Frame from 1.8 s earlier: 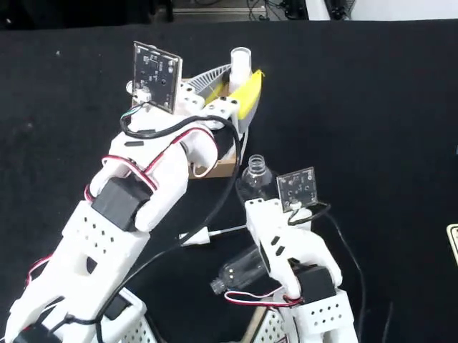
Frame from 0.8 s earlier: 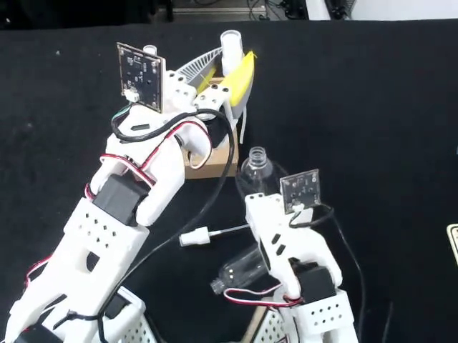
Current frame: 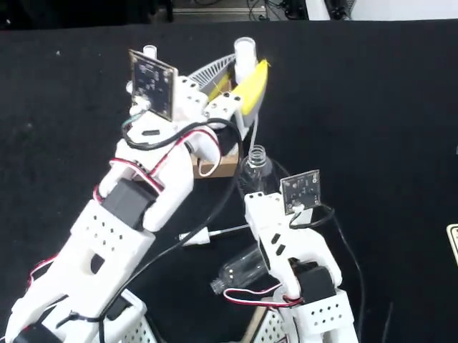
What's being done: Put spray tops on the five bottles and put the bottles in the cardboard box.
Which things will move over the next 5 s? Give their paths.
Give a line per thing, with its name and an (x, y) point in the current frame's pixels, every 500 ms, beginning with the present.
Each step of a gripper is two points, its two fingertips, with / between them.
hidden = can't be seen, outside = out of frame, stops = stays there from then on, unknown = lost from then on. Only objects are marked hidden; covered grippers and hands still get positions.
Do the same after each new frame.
white spray top: (247, 77) (254, 94) (256, 120) (259, 146) (281, 145) (338, 142) (359, 131) (370, 113) (381, 94) (379, 91) (388, 98)
clear plastic bottle: (258, 178) (258, 178) (258, 178) (259, 178) (279, 175) (329, 170) (350, 160) (362, 144) (374, 128) (374, 122) (381, 127)
left gripper: (238, 55)/(266, 60) (246, 73)/(273, 80) (246, 99)/(283, 113) (219, 120)/(274, 141) (123, 116)/(182, 120) (74, 159)/(121, 143) (37, 176)/(70, 155) (43, 175)/(68, 159) (48, 175)/(66, 163) stops
right gripper: (238, 169)/(272, 160) (238, 169)/(272, 160) (238, 169)/(272, 160) (240, 169)/(274, 160) (259, 164)/(295, 159) (309, 155)/(346, 159) (330, 138)/(369, 145) (343, 119)/(384, 125) (356, 101)/(400, 106) (357, 95)/(399, 100) (364, 101)/(404, 107)

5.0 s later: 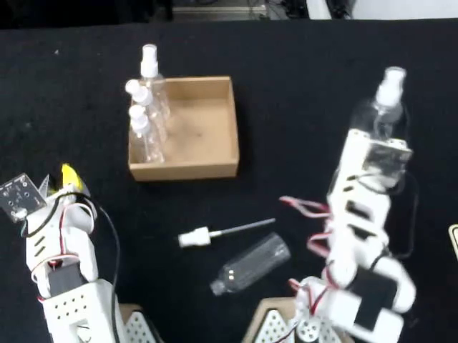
white spray top: (388, 98) (437, 117) (432, 122) (427, 126) (435, 131) (441, 133) stops
clear plastic bottle: (381, 127) (421, 141) (418, 146) (414, 150) (419, 154) (423, 154) (422, 154) (422, 154) hidden hidden (422, 154)
right gripper: (364, 101)/(404, 107) (408, 120)/(438, 136) (406, 123)/(436, 138) (403, 126)/(434, 139) (407, 128)/(443, 145) (411, 130)/(454, 159) (424, 119)/(457, 156) (447, 98)/(457, 138) (457, 96)/(457, 137) (437, 115)/(457, 151) (423, 128)/(457, 162)

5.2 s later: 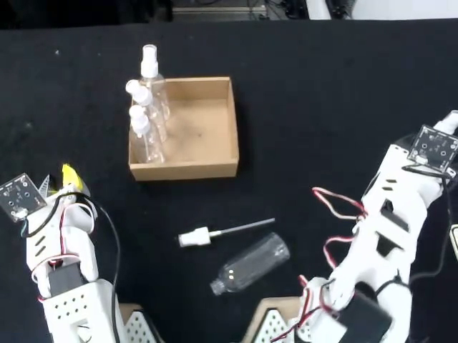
right gripper: (419, 133)/(457, 166) (417, 132)/(457, 164) (416, 131)/(457, 162) (417, 130)/(457, 160) (418, 129)/(457, 159) (416, 131)/(457, 162) (412, 134)/(450, 160) (408, 138)/(437, 155) (409, 138)/(447, 158) (409, 137)/(457, 160) (412, 134)/(457, 157)

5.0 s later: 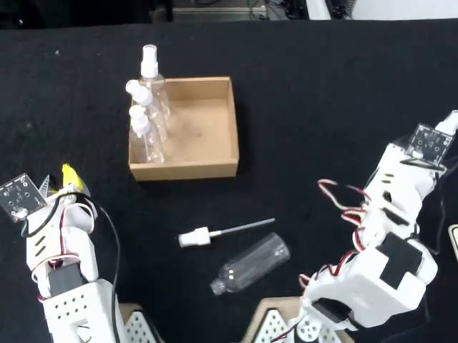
white spray top: (442, 133) (442, 133) (432, 126) (349, 89) (264, 72) (216, 70) (208, 72) (205, 81) (200, 88) stops
clear plastic bottle: (423, 154) (423, 154) (419, 149) (340, 117) (259, 101) (215, 97) (208, 97) (206, 105) (201, 112) stops
right gripper: (412, 134)/(457, 157) (413, 133)/(457, 156) (406, 129)/(437, 143) (323, 101)/(357, 103) (240, 86)/(276, 77) (197, 85)/(230, 72) (190, 87)/(222, 75) (188, 96)/(219, 83) (182, 102)/(213, 89) (179, 105)/(207, 91) (180, 104)/(208, 89)

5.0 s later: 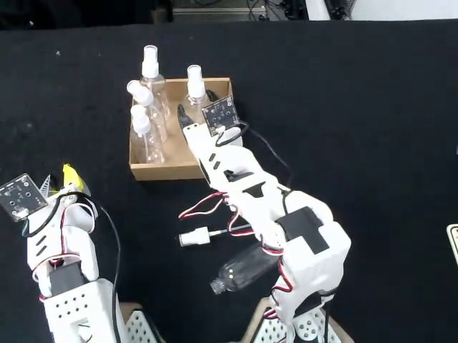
right gripper: (180, 104)/(208, 89) (181, 103)/(212, 88) (183, 104)/(214, 89) (185, 106)/(216, 90) (195, 111)/(225, 96) (218, 121)/(244, 110) (259, 143)/(281, 134) (268, 151)/(288, 143) (247, 146)/(266, 138) (227, 140)/(245, 134) (230, 140)/(243, 135)

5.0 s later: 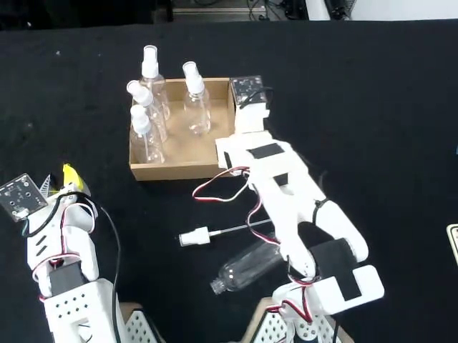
white spray top: (195, 84) (197, 84) (204, 87) (209, 89) (211, 91) stops
clear plastic bottle: (198, 112) (200, 111) (205, 114) (210, 116) (212, 117) (215, 119) stops
cardboard box: (184, 129) (187, 129) (191, 130) (194, 131) (195, 133) (200, 134) stops
right gripper: (230, 140)/(243, 135) (238, 139)/(248, 136) (241, 144)/(249, 141) (244, 147)/(251, 145) (245, 148)/(252, 145) (250, 146)/(258, 144) (252, 144)/(266, 138) (256, 177)/(266, 163) (257, 206)/(262, 187) (251, 228)/(252, 209) (245, 251)/(242, 231)

